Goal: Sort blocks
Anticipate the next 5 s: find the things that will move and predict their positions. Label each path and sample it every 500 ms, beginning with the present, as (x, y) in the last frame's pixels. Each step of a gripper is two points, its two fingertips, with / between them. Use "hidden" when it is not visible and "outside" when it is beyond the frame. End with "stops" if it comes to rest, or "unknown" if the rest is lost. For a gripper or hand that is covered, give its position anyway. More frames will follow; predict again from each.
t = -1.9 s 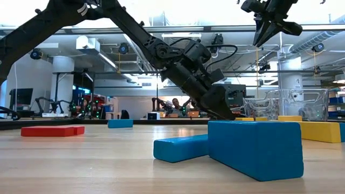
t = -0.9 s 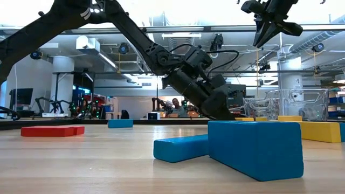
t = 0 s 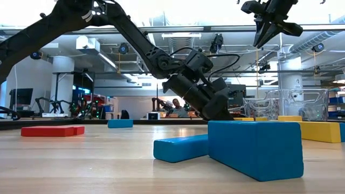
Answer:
red block: hidden hidden (203, 95) (163, 57) hidden hidden hidden hidden hidden hidden hidden
left gripper: (236, 127)/(232, 126) (227, 125)/(222, 126) (210, 95)/(201, 97) (168, 54)/(158, 59) outside outside outside outside outside outside outside
right gripper: (254, 46)/(258, 48) (254, 46)/(258, 48) (254, 46)/(258, 48) (254, 46)/(258, 48) (253, 46)/(257, 48) (253, 46)/(256, 47) (252, 46)/(256, 47) (250, 44)/(253, 46) (243, 40)/(246, 42) (236, 42)/(240, 44) (230, 48)/(236, 52)

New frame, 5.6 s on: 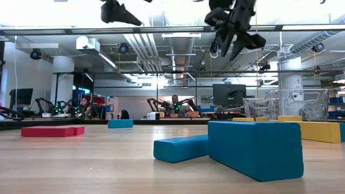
left gripper: (141, 24)/(151, 2) (139, 35)/(150, 16) (139, 45)/(151, 29) (143, 51)/(153, 37) (143, 52)/(152, 38) (140, 54)/(144, 34) (134, 46)/(136, 15) (122, 42)/(129, 4) (106, 45)/(119, 9) (101, 46)/(115, 6) (100, 45)/(114, 4)
right gripper: (223, 57)/(231, 60) (225, 56)/(233, 62) (232, 54)/(238, 62) (252, 50)/(247, 58) (255, 58)/(246, 67) (264, 59)/(247, 69) (258, 57)/(248, 62) (241, 38)/(246, 50) (220, 6)/(242, 37) (215, 24)/(251, 52) (217, 84)/(261, 98)

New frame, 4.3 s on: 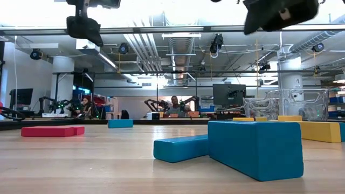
thick blue block: (254, 149) (254, 149) (254, 149) (254, 149) (259, 67) (271, 14) (313, 12) hidden hidden hidden hidden
left gripper: (102, 46)/(116, 6) (100, 45)/(114, 4) (101, 45)/(114, 4) (101, 45)/(114, 4) (102, 45)/(115, 4) (107, 42)/(119, 2) (117, 37)/(126, 0) (124, 37)/(133, 1) (127, 41)/(140, 3) (128, 43)/(143, 6) (129, 45)/(146, 10)
right gripper: (215, 1)/(246, 34) (216, 59)/(257, 79) (220, 122)/(266, 127) (220, 171)/(259, 161) (238, 84)/(268, 77) outside (343, 23)/(344, 19) outside outside outside outside

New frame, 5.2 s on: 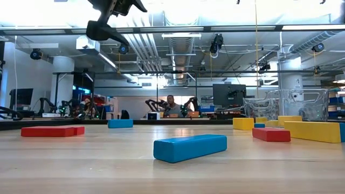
left gripper: (129, 45)/(147, 11) (129, 53)/(151, 24) (129, 67)/(148, 49) (127, 87)/(136, 80) (124, 103)/(127, 100) (119, 114)/(121, 111) (118, 117)/(121, 114) (122, 118)/(123, 116) (123, 120)/(120, 117) (125, 121)/(117, 119) (123, 125)/(118, 124)
right gripper: outside (286, 0)/(280, 30) (261, 8)/(257, 27) (248, 21)/(244, 33) (242, 27)/(239, 37) (241, 29)/(238, 38) stops

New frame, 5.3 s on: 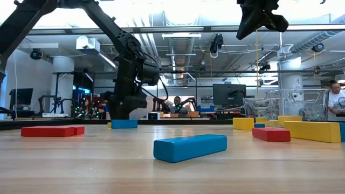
thin yellow block: (118, 125) (130, 110) (151, 85) (177, 54) (192, 37) (195, 34) (196, 33) (196, 33) (199, 30) (202, 34) (224, 44)
left gripper: (122, 128)/(118, 127) (130, 112)/(126, 110) (148, 86)/(145, 84) (175, 56)/(172, 54) (190, 41)/(187, 40) (193, 38)/(190, 37) (194, 38)/(191, 36) (194, 38)/(191, 36) (196, 35)/(194, 33) (194, 36)/(191, 35) (190, 38)/(187, 39)
right gripper: (240, 31)/(238, 39) (240, 32)/(238, 39) (235, 33)/(236, 39) (221, 29)/(227, 35) (204, 18)/(215, 31) (197, 20)/(208, 34) (198, 23)/(204, 31) (198, 25)/(203, 32) (198, 25)/(205, 35) (201, 29)/(207, 36) (223, 40)/(228, 43)

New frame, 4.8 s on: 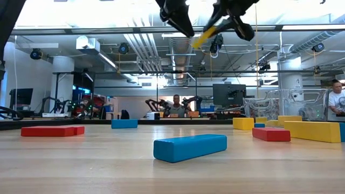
thin yellow block: (204, 37) (253, 56) (265, 69) (277, 83) (277, 116) (275, 120) stops
left gripper: (193, 36)/(190, 37) (186, 41)/(182, 42) (183, 43)/(179, 44) (180, 44)/(176, 45) (179, 45)/(174, 46) (172, 55)/(166, 56) (152, 81)/(146, 82) (130, 110)/(123, 112) (127, 123)/(122, 122) stops
right gripper: (204, 31)/(209, 37) (252, 53)/(257, 53) (263, 64)/(269, 64) (274, 75)/(281, 75) (271, 76)/(281, 77) (260, 67)/(268, 70) (255, 64)/(264, 67) (252, 63)/(261, 66) stops

